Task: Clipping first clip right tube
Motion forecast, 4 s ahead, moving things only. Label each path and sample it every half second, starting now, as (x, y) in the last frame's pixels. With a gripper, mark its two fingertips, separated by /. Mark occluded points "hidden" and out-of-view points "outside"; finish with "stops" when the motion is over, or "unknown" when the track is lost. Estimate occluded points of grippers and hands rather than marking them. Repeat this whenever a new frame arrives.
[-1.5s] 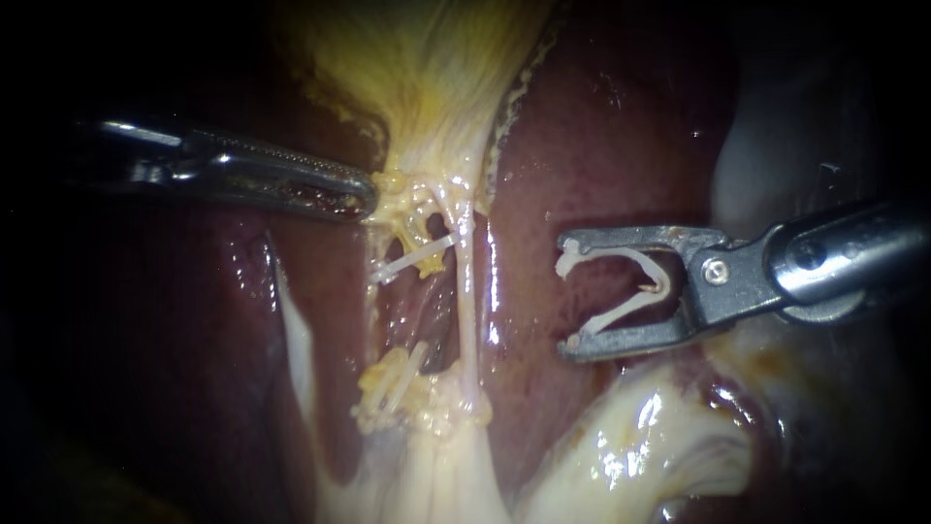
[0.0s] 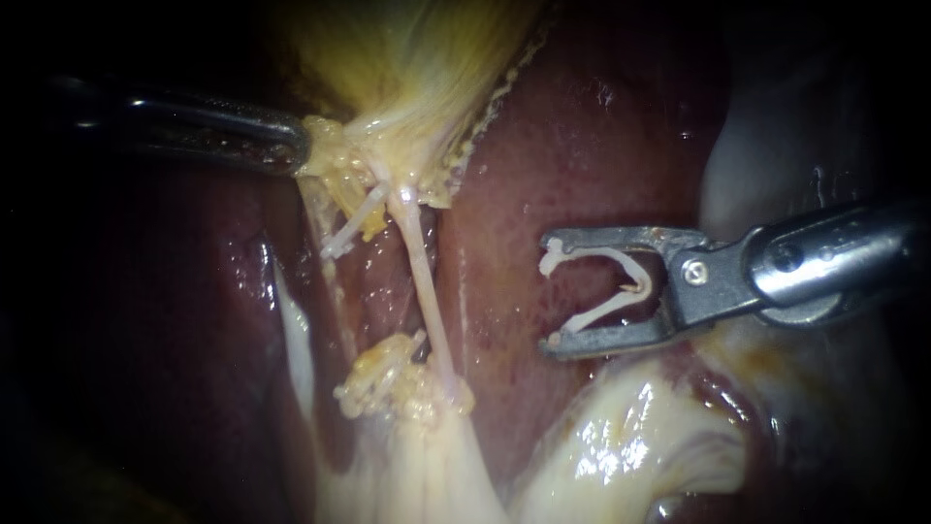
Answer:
white surgical clip: (602, 287) (567, 301) (526, 323) (492, 330) (460, 336) (446, 362) (442, 381) (440, 388) (433, 396)
left gripper: (310, 138)/(304, 162) (313, 144)/(308, 168) (317, 149)/(311, 172) (319, 153)/(314, 177) (321, 155)/(315, 179) stops
right gripper: (543, 240)/(541, 346) (510, 258)/(508, 359) (474, 286)/(467, 382) (444, 294)/(437, 383) (416, 301)/(408, 386) (399, 329)/(395, 417) (390, 350)/(391, 440) (384, 371)/(384, 433) (374, 397)/(371, 421)

